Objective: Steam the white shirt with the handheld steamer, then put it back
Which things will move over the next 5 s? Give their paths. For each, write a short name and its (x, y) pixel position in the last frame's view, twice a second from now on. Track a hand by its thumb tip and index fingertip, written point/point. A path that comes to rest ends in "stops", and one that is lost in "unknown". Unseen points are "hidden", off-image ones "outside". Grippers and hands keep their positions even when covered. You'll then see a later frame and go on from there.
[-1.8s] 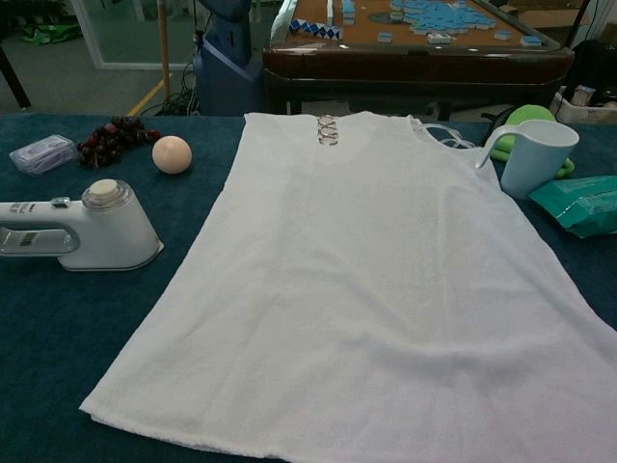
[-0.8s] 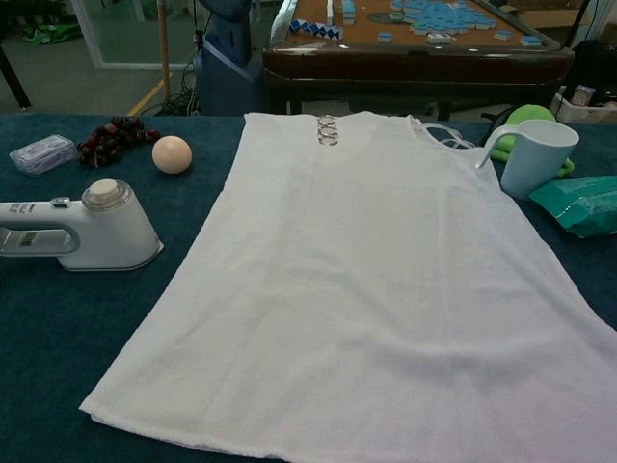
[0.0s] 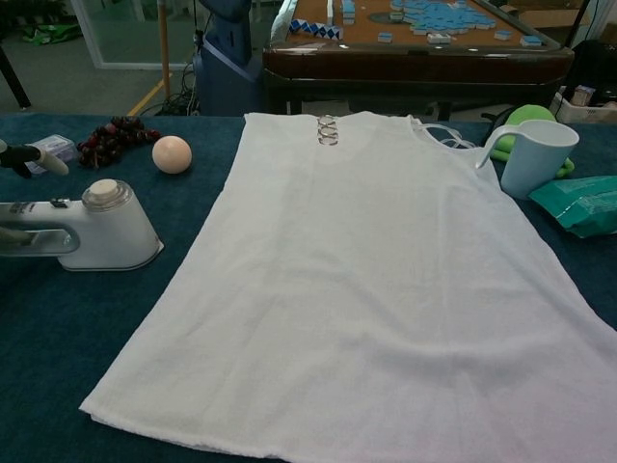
white handheld steamer: (82, 229) (82, 229) (81, 229) (86, 224) (93, 212) (103, 195) (154, 189) (214, 218) (246, 231) (258, 231) (269, 240)
left robot hand: (33, 237)/(67, 173) (36, 236)/(54, 199) (39, 232)/(43, 209) (49, 225)/(45, 206) (64, 212)/(56, 193) (82, 195)/(70, 175) (131, 189)/(117, 166) (190, 212)/(177, 188) (225, 223)/(212, 198) (238, 225)/(225, 202) (248, 232)/(234, 210)
right robot hand: outside outside outside outside outside outside (534, 214)/(468, 164) (486, 233)/(418, 207) (448, 342)/(393, 276) (469, 423)/(406, 325) (468, 433)/(405, 334)

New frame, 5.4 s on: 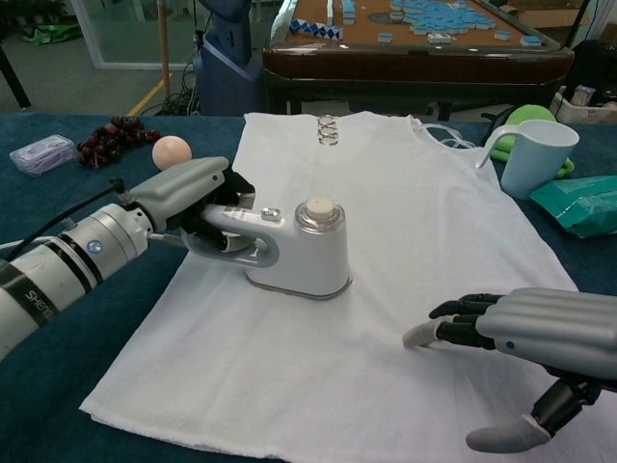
white handheld steamer: (278, 248) (288, 252) (274, 248) (272, 248) (287, 252) (279, 249) (270, 243) (262, 240) (273, 243) (274, 244) (257, 239)
left robot hand: (255, 238)/(242, 216) (265, 243)/(252, 221) (251, 239)/(239, 217) (249, 238)/(237, 217) (262, 242)/(252, 221) (253, 237)/(244, 217) (244, 233)/(235, 213) (236, 230)/(227, 210) (248, 234)/(238, 213) (249, 234)/(240, 214) (231, 230)/(223, 208)
right robot hand: (468, 441)/(404, 340) (470, 446)/(405, 343) (471, 445)/(407, 343) (473, 446)/(408, 344) (478, 448)/(411, 345) (483, 454)/(415, 350) (492, 450)/(423, 355) (486, 416)/(418, 346) (488, 410)/(418, 342) (488, 412)/(417, 343) (483, 415)/(412, 345)

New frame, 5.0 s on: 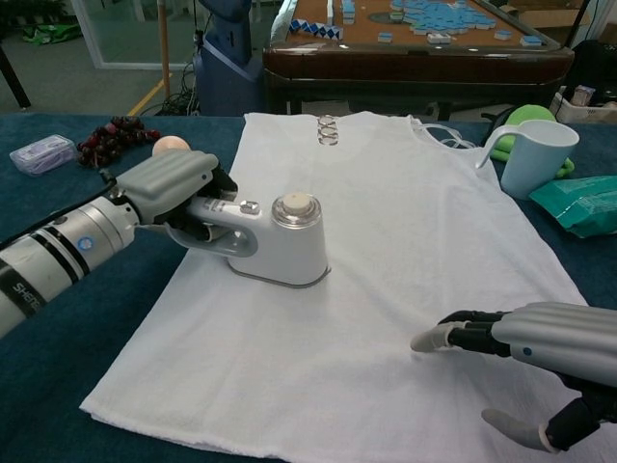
white handheld steamer: (257, 239) (291, 244) (294, 233) (282, 222) (281, 232) (285, 251) (268, 249) (203, 189) (101, 160) (73, 196) (79, 214)
left robot hand: (231, 230)/(223, 208) (265, 233)/(257, 214) (268, 223)/(261, 204) (257, 211)/(249, 193) (256, 220)/(249, 202) (259, 238)/(254, 220) (238, 237)/(235, 216) (178, 185)/(167, 164) (78, 158)/(65, 140) (43, 196)/(33, 176) (51, 216)/(46, 190)
right robot hand: (483, 415)/(412, 345) (490, 414)/(418, 344) (490, 415)/(418, 346) (488, 416)/(415, 347) (490, 420)/(416, 351) (495, 426)/(419, 356) (496, 426)/(420, 355) (490, 408)/(416, 329) (488, 342)/(424, 237) (511, 228)/(465, 119) (528, 207)/(484, 97)

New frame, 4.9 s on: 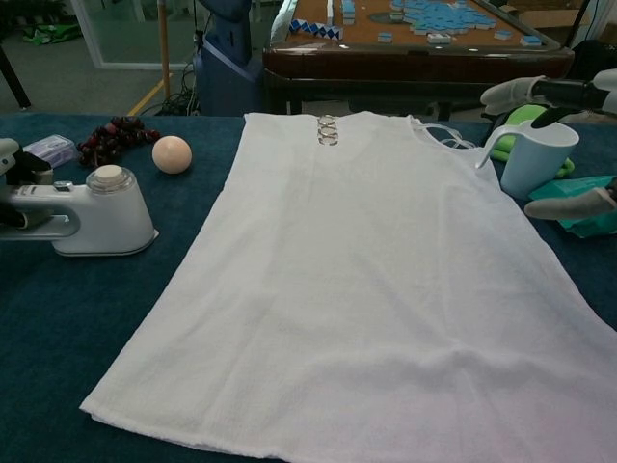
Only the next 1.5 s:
left robot hand: (52, 214)/(43, 193) (48, 226)/(59, 177) (20, 210)/(37, 126) outside
right robot hand: (526, 209)/(482, 99) (534, 199)/(491, 89) (586, 183)/(541, 74) outside

